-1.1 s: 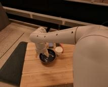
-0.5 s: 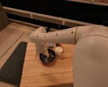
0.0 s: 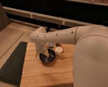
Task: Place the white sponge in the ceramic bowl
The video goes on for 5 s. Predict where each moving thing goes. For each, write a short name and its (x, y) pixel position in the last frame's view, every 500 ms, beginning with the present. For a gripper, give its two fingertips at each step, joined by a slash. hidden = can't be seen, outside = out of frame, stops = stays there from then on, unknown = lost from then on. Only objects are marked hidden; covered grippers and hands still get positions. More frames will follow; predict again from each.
robot's right gripper: (37, 57)/(48, 56) (37, 57)/(48, 56) (37, 57)/(48, 56) (38, 49)/(48, 47) (41, 40)/(52, 37) (47, 40)/(57, 37) (53, 38)/(62, 34) (55, 37)/(63, 33) (56, 36)/(63, 34) (53, 39)/(60, 36) (52, 41)/(58, 39)

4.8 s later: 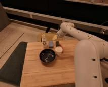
grey-white sponge: (51, 44) (51, 44) (51, 44) (51, 44) (51, 44) (51, 45) (51, 44) (53, 40) (52, 39) (50, 45) (49, 51)
robot's right gripper: (52, 41)/(59, 38) (51, 42)/(57, 39) (51, 42)/(57, 40) (49, 45)/(55, 42) (48, 46)/(53, 43) (48, 46)/(52, 44) (50, 45)/(51, 44) (52, 40)/(53, 40) (51, 37)/(52, 37) (48, 44)/(48, 44) (47, 50)/(47, 50)

